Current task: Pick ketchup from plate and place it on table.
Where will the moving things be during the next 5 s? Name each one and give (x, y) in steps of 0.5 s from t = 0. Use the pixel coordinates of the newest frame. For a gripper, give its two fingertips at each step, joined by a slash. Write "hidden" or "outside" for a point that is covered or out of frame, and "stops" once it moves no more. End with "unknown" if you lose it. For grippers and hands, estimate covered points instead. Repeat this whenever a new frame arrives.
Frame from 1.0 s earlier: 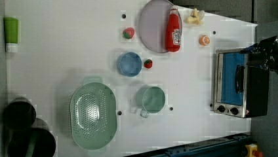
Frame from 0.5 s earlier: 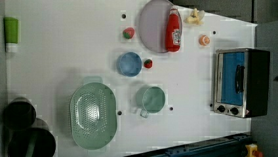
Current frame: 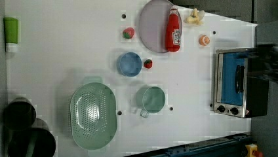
red ketchup bottle: (173, 31) (173, 31) (173, 31) (173, 30) (173, 28) (173, 27) (175, 25) (204, 25) (236, 27) (253, 44) (224, 68)
black robot gripper: (236, 56)/(248, 74) (192, 57)/(205, 67) (182, 47)/(195, 53) (175, 41)/(188, 45) (164, 36)/(177, 39) (163, 34)/(175, 36) (165, 31)/(178, 33) (193, 32)/(208, 34) (223, 32)/(241, 35) (238, 50)/(257, 53) (212, 73)/(227, 76)

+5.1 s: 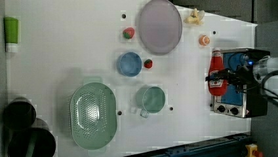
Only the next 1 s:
red ketchup bottle: (217, 74) (202, 76) (187, 78)
black robot gripper: (206, 78)/(220, 81) (196, 79)/(209, 83) (186, 79)/(199, 84)

